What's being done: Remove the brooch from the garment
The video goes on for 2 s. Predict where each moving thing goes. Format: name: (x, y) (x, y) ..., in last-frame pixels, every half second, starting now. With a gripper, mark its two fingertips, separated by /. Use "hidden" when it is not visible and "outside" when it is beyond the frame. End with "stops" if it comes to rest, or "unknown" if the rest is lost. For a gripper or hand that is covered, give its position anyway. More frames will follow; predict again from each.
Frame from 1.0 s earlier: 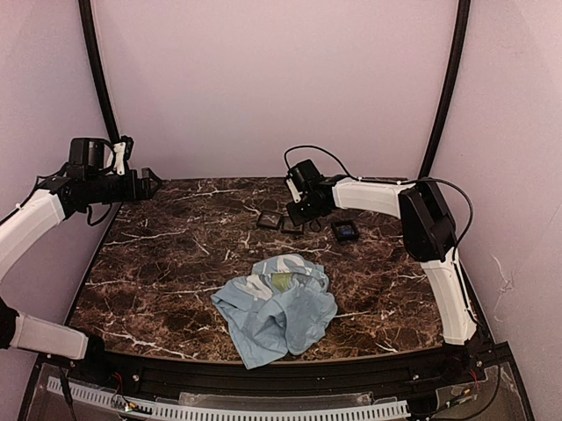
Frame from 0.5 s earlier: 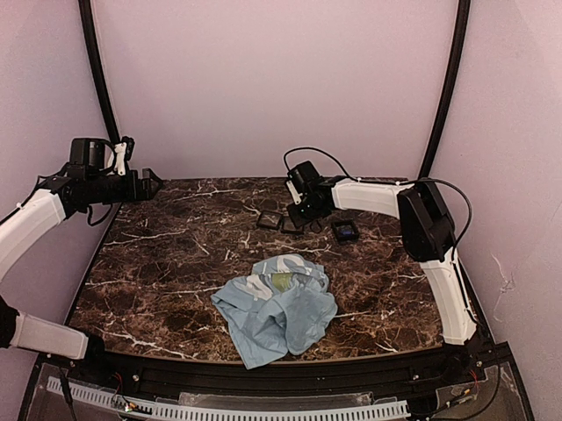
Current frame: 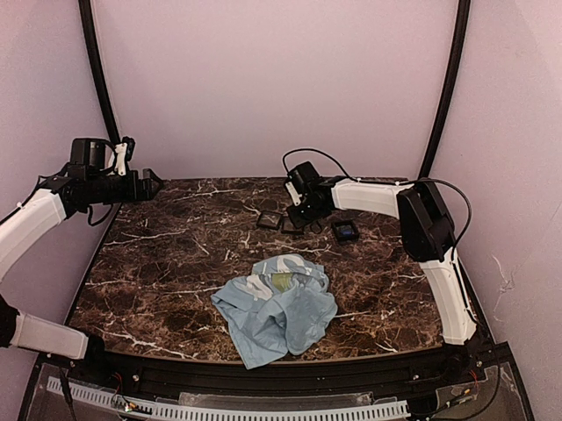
left gripper: (163, 184)/(161, 181) (163, 184)/(161, 181) (156, 181)/(153, 178) (138, 195)/(134, 191) (129, 218)/(124, 212)
right gripper: (293, 226)/(296, 225) (286, 231)/(284, 225) (291, 213)/(287, 207) (342, 206)/(341, 199) (390, 216)/(389, 209)

